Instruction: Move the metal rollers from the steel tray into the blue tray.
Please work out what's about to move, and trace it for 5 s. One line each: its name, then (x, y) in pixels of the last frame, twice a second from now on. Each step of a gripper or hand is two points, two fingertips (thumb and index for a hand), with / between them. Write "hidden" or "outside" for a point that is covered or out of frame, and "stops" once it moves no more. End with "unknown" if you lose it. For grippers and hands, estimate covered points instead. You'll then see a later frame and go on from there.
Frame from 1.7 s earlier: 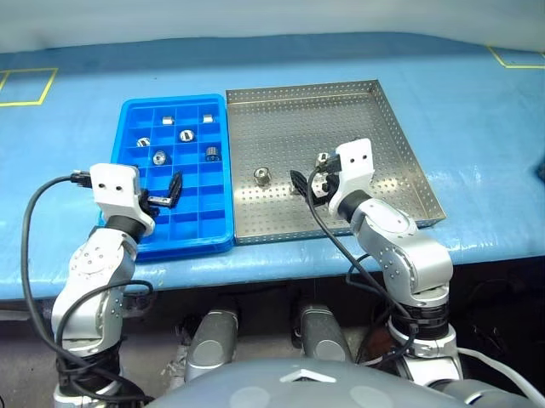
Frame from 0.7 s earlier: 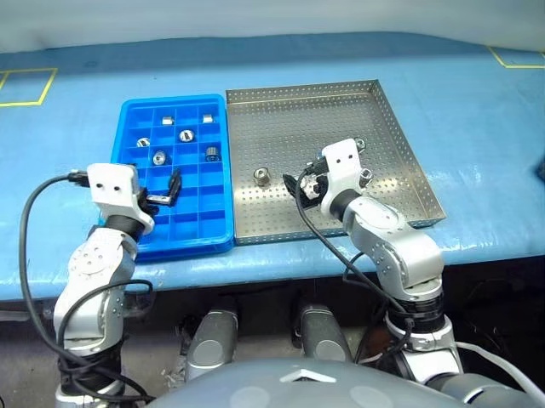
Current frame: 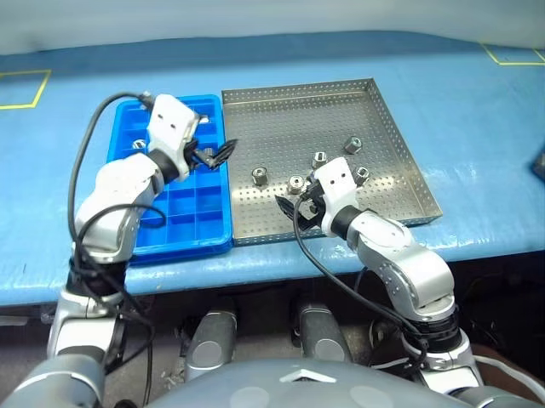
metal roller: (260, 176) (252, 177) (244, 175) (198, 162) (119, 157) (129, 176) hidden hidden (113, 196) hidden hidden
metal roller: (295, 184) (288, 184) (282, 183) (280, 183) hidden hidden (292, 184) (287, 181) (282, 179) (195, 167) (156, 179)
metal roller: (319, 160) (311, 158) (304, 157) (310, 158) (324, 161) (320, 160) (314, 158) (310, 158) (305, 157) (316, 159) (321, 160)
metal roller: (353, 145) (344, 143) (336, 140) (342, 142) (357, 147) (353, 145) (347, 144) (341, 142) (336, 140) (349, 144) (355, 146)
metal roller: (360, 176) (352, 173) (345, 170) (350, 172) (363, 177) (359, 176) (354, 173) hidden hidden (362, 177) (361, 176)
left gripper: (198, 123)/(237, 139) (222, 150)/(243, 165) (240, 169)/(247, 183) (193, 157)/(205, 165) (111, 153)/(129, 152) (136, 161)/(159, 164) (221, 133)/(256, 155) (248, 153)/(272, 170) (275, 173)/(289, 184) (186, 161)/(204, 164) (150, 150)/(179, 152)
right gripper: (275, 196)/(311, 176) (272, 197)/(308, 178) (270, 197)/(306, 178) (257, 192)/(292, 171) (235, 190)/(267, 167) (240, 192)/(274, 171) (275, 190)/(310, 173) (278, 190)/(314, 175) (280, 190)/(318, 177) (253, 190)/(288, 171) (244, 191)/(278, 170)

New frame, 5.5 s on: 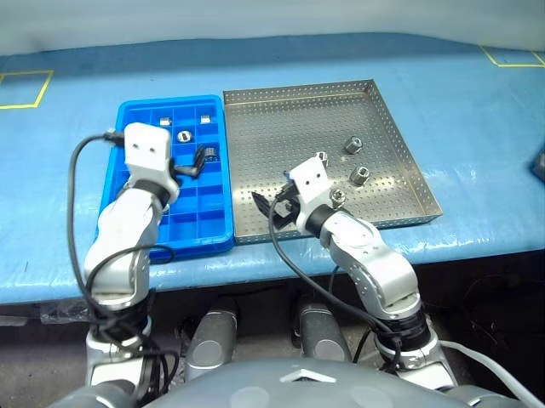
metal roller: hidden (117, 193) (102, 204) (92, 210) (86, 214) hidden (141, 180) (144, 178) hidden (121, 191) (121, 191)
metal roller: (160, 205) hidden (136, 221) (128, 226) (130, 225) (162, 205) (169, 201) (169, 201) hidden (152, 208) (151, 208)
metal roller: (320, 160) (309, 158) (294, 155) (282, 142) (243, 123) (126, 164) (127, 221) (134, 228) (126, 234) (116, 241) (116, 240)
metal roller: (336, 198) hidden (312, 191) (303, 190) (306, 191) (337, 198) (343, 202) (344, 201) (337, 198) (328, 196) (304, 180)
metal roller: (353, 145) (339, 141) (324, 137) (314, 135) (316, 136) (353, 146) (363, 149) (363, 149) (354, 146) (344, 143) (344, 143)
metal roller: (359, 176) (348, 171) (333, 166) (324, 164) (326, 166) (360, 176) (369, 180) (368, 180) (365, 178) hidden hidden
left gripper: (159, 139)/(203, 145) (251, 132)/(285, 148) (278, 146)/(302, 159) (274, 140)/(293, 147) (233, 122)/(255, 121) (113, 164)/(141, 159) (109, 215)/(143, 207) (136, 195)/(179, 192) (208, 173)/(247, 189) (259, 189)/(291, 218) (248, 194)/(281, 218)
right gripper: (252, 192)/(286, 173) (287, 197)/(326, 183) (295, 197)/(335, 187) (290, 196)/(331, 185) (279, 194)/(318, 181) (242, 199)/(276, 177) (209, 210)/(238, 180) (234, 198)/(266, 176) (288, 181)/(330, 175) (314, 190)/(349, 188) (296, 179)/(315, 176)

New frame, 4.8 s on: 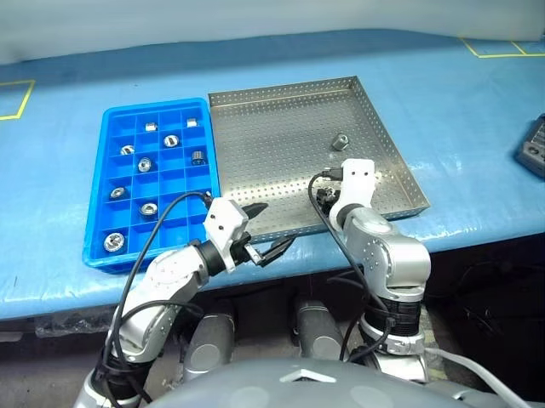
metal roller: (118, 193) (126, 188) (145, 178) (155, 173) (153, 173) (133, 184) (131, 184) (132, 184) (130, 185) stops
metal roller: (149, 210) (154, 205) (172, 197) (182, 194) (180, 194) (162, 202) (160, 204) (161, 203) (160, 204) stops
metal roller: (114, 242) (120, 237) hidden (146, 218) hidden (127, 232) (125, 233) (127, 232) (124, 234) stops
metal roller: (325, 196) (272, 156) (213, 155) (210, 161) (204, 173) (190, 178) (186, 176) stops
metal roller: (340, 142) (351, 145) (371, 150) (383, 155) (381, 155) (360, 147) (377, 142) (364, 150) (306, 196) (297, 190) (296, 190)
metal roller: hidden (358, 176) (376, 183) (386, 188) (385, 187) (367, 178) hidden hidden (364, 177) (360, 176) hidden
left gripper: (267, 204)/(297, 235) (218, 178)/(255, 193) (150, 194)/(195, 195) (151, 196)/(196, 197) (169, 185)/(211, 190) (200, 185)/(240, 196) (214, 189)/(253, 201) (214, 189)/(253, 201) stops
right gripper: (318, 195)/(336, 193) (263, 156)/(284, 151) (207, 159)/(222, 149) (209, 159)/(229, 149) (232, 142)/(272, 130) (317, 116)/(359, 125) (335, 130)/(375, 145) (330, 130)/(370, 144) (317, 130)/(358, 142) (321, 131)/(363, 142) (324, 146)/(369, 157)
hand on the left: outside outside outside outside outside outside (4, 270)/(72, 249) (5, 275)/(58, 259) (0, 298)/(16, 284) outside outside
hand on the right: outside outside outside outside outside outside (379, 154)/(374, 133) (365, 159)/(361, 139) (322, 207)/(322, 187) (381, 207)/(375, 188) outside

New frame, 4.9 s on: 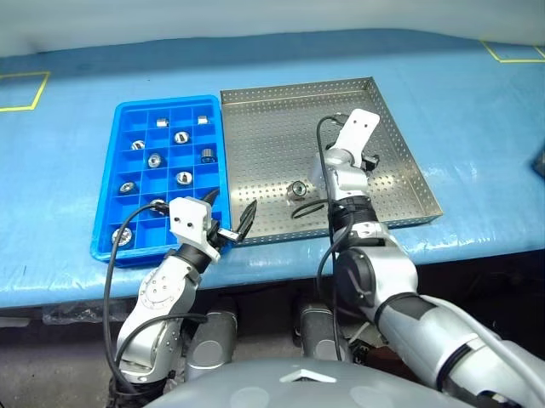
metal roller: (128, 187) (128, 187) (129, 186) (131, 185) (141, 180) (158, 172) (152, 174) (146, 178) (130, 185) stops
metal roller: (158, 206) (158, 206) (159, 205) (159, 205) hidden (186, 192) (178, 196) (174, 198) hidden (158, 205) (160, 204)
metal roller: (122, 236) (123, 235) (123, 235) (125, 234) (129, 230) hidden hidden (136, 225) (124, 235) stops
metal roller: (185, 178) (185, 178) (186, 178) (187, 177) (193, 175) hidden (206, 172) (201, 173) (187, 178) stops
metal roller: (296, 190) (297, 190) (295, 190) (279, 181) (226, 151) (195, 179) (224, 191) (228, 194) (216, 198) stops
metal roller: hidden (359, 176) (360, 176) (362, 177) (372, 182) (389, 190) (381, 186) (376, 183) hidden hidden hidden
left gripper: (218, 188)/(256, 200) (220, 192)/(258, 204) (223, 192)/(261, 206) (213, 190)/(251, 203) (173, 186)/(216, 194) (160, 197)/(204, 207) (184, 196)/(224, 210) (189, 185)/(232, 196) (200, 183)/(240, 196) (205, 186)/(244, 200) (194, 189)/(234, 200)
right gripper: (332, 145)/(376, 158) (294, 150)/(341, 154) (277, 176)/(324, 174) (270, 180)/(289, 176) (217, 154)/(234, 144) (187, 184)/(204, 173) (215, 193)/(232, 183) (270, 143)/(315, 139) (342, 145)/(390, 159) (342, 162)/(373, 177) (305, 163)/(325, 169)
hand on the right: outside outside outside outside outside outside outside outside outside (423, 170)/(420, 157) (384, 161)/(381, 150)

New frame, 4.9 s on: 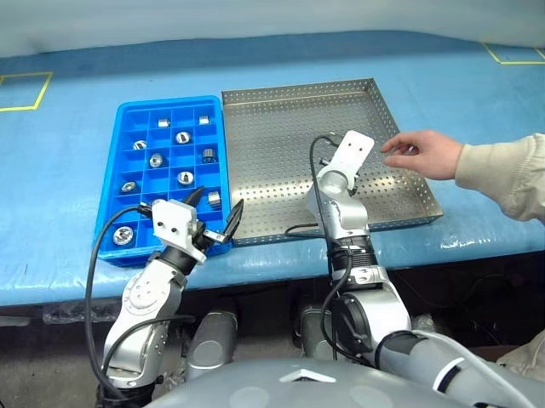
metal roller: (129, 187) (140, 181) (152, 174) (145, 178) (138, 181) (134, 183) (134, 183) (133, 183) (133, 183) (133, 184) (129, 187)
metal roller: (158, 205) (168, 201) (180, 195) (173, 198) (167, 201) (163, 202) (163, 202) (163, 202) (162, 203) (162, 203) (158, 205)
metal roller: (123, 235) hidden (144, 221) (138, 225) (131, 229) (128, 232) (128, 232) (128, 232) (127, 232) (127, 232) (123, 235)
metal roller: (185, 178) (194, 175) hidden hidden hidden (202, 170) (275, 155) hidden hidden (299, 150) (271, 147)
metal roller: hidden (210, 164) (192, 207) (192, 216) (191, 225) (191, 230) (191, 230) hidden hidden hidden (186, 232)
left gripper: (204, 186)/(243, 199) (154, 199)/(199, 207) (159, 224)/(205, 235) (177, 217)/(220, 232) (195, 210)/(234, 229) (206, 206)/(243, 227) (207, 207)/(244, 228) (211, 208)/(247, 229) (216, 208)/(252, 230) (220, 208)/(256, 230) (191, 206)/(232, 223)
right gripper: (331, 162)/(351, 172) (202, 167)/(220, 158) (183, 212)/(202, 201) (206, 205)/(231, 191) (228, 198)/(259, 181) (242, 194)/(277, 174) (244, 193)/(278, 174) (254, 181)/(290, 167) (271, 162)/(309, 155) (290, 145)/(311, 147) (262, 147)/(282, 144)
hand on the right: (384, 161)/(381, 150) outside outside outside outside (204, 171)/(196, 162) (280, 146)/(273, 136) outside outside outside outside

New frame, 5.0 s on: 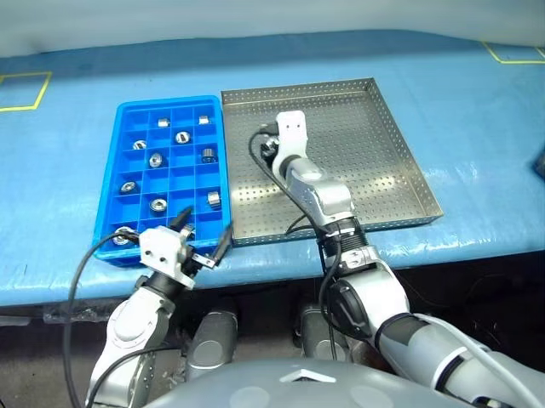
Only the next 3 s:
metal roller: (129, 187) (147, 177) (169, 168) (163, 171) (141, 180) (126, 188) (129, 187)
metal roller: (158, 205) (175, 198) (194, 190) (189, 192) (169, 199) (156, 204) (159, 205)
metal roller: (123, 235) (140, 224) (158, 213) hidden hidden (121, 238) (123, 236)
metal roller: (271, 147) (231, 156) (221, 162) (214, 170) (196, 176) (183, 178) (186, 178)
metal roller: (214, 199) (230, 196) hidden (234, 196) (224, 197) (212, 199) (215, 199)
metal roller: (186, 232) (201, 227) (217, 221) (212, 223) (196, 229) (185, 233) (187, 232)
left gripper: (191, 206)/(232, 223) (157, 217)/(203, 224) (142, 224)/(190, 225) (156, 204)/(201, 211) (158, 186)/(202, 196) (150, 182)/(193, 190) (153, 191)/(196, 196)
right gripper: (262, 147)/(282, 144) (223, 159)/(241, 150) (210, 165)/(231, 155) (205, 143)/(238, 128) (231, 159)/(267, 139) (270, 201)/(302, 180) (261, 201)/(295, 180)

